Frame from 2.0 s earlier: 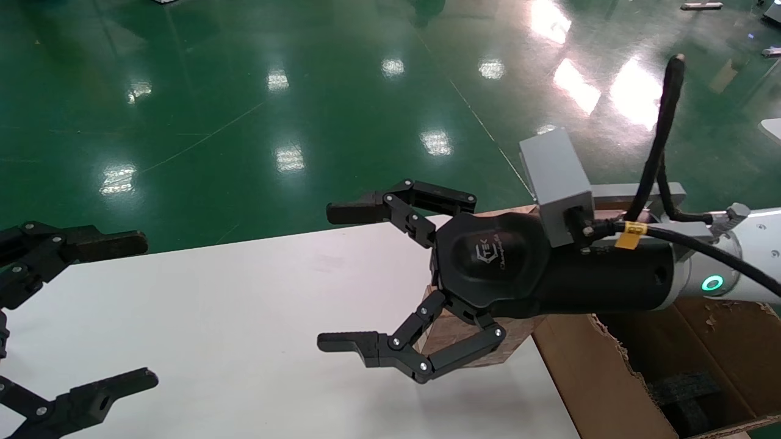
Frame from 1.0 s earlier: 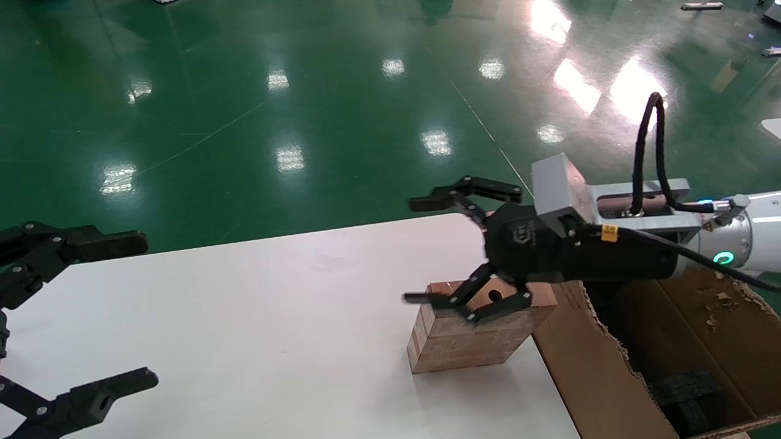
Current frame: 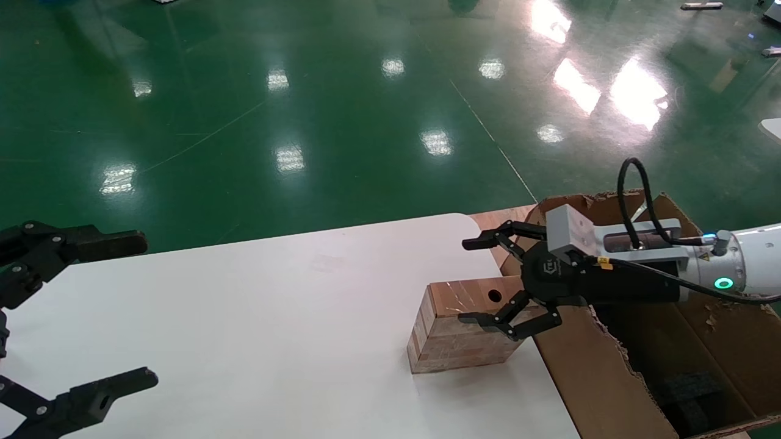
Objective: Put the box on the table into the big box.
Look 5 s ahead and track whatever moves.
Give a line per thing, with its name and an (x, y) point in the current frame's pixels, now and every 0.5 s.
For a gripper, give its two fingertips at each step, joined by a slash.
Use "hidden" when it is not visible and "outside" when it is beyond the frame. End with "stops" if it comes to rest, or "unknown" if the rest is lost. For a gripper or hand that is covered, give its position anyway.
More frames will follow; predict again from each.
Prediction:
small brown cardboard box with a hole: (476, 322) (476, 322) (476, 322) (476, 322) (476, 322) (476, 322) (476, 321) (523, 301) (601, 268) (679, 235) (707, 239)
robot's left gripper: (69, 374)/(66, 253) (69, 374)/(66, 253) (69, 374)/(66, 253) (69, 374)/(66, 253) (69, 373)/(66, 253) (69, 373)/(66, 253) (72, 369)/(69, 255) (86, 348)/(83, 266) (97, 319)/(95, 286) (99, 306)/(98, 298) (99, 305)/(99, 299)
robot's right gripper: (455, 319)/(457, 260) (454, 325)/(456, 269) (462, 327)/(464, 273) (470, 331)/(472, 277) (476, 330)/(476, 276) (476, 329)/(477, 275) (474, 326)/(475, 278) (466, 314)/(467, 282) (485, 214)/(489, 190) (663, 161)/(675, 140) (683, 212)/(696, 198)

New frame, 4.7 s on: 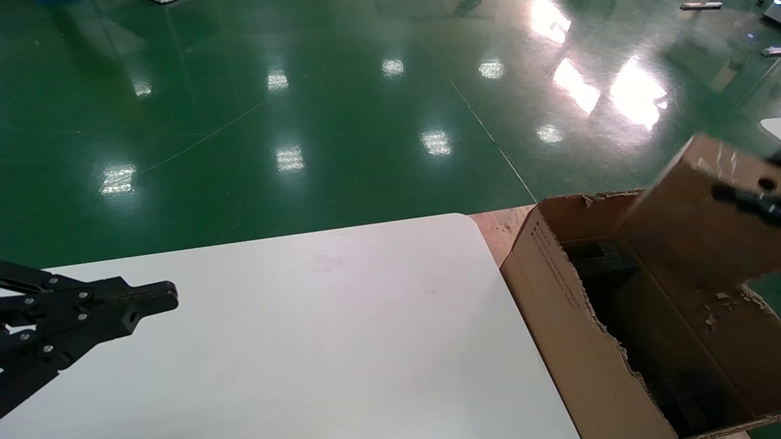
small brown cardboard box with a hole: (710, 222) (705, 251) (699, 280) (697, 304) (705, 303) (699, 297) (694, 295) (698, 305) (704, 312) (708, 315) (669, 329)
robot's left gripper: (99, 305)/(99, 299) (99, 305)/(99, 299) (99, 305)/(99, 299) (99, 305)/(99, 299) (99, 305)/(99, 299) (99, 305)/(99, 299) (99, 305)/(99, 299) (99, 305)/(99, 299) (99, 305)/(99, 299) (99, 307)/(98, 296) (96, 325)/(93, 281)
robot's right gripper: (687, 188)/(701, 170) (680, 225)/(694, 213) (690, 253)/(705, 244) (707, 265)/(724, 258) (720, 262)/(739, 256) (705, 255)/(724, 250) (698, 261)/(717, 257) (705, 272)/(725, 268) (714, 278)/(734, 276) (718, 282)/(739, 280) (717, 285)/(747, 281)

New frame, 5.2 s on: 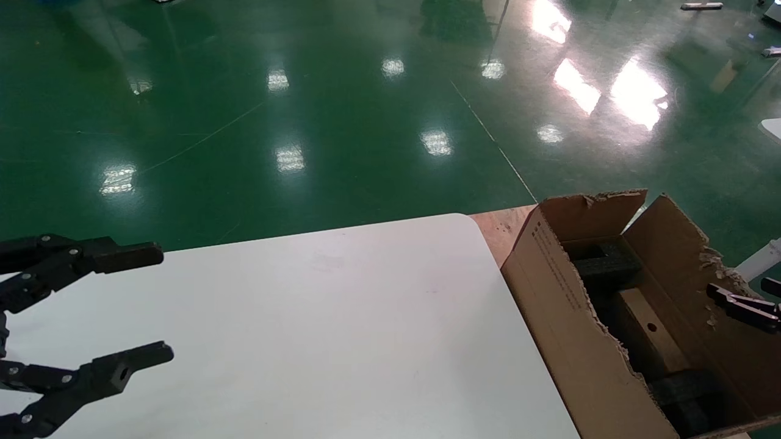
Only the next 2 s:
robot's left gripper: (91, 338)/(88, 272) (76, 363)/(72, 257) (69, 372)/(66, 252) stops
robot's right gripper: (714, 285)/(751, 281) (674, 239)/(717, 229) (634, 151)/(678, 131) (620, 135)/(664, 112) (555, 124)/(590, 95)

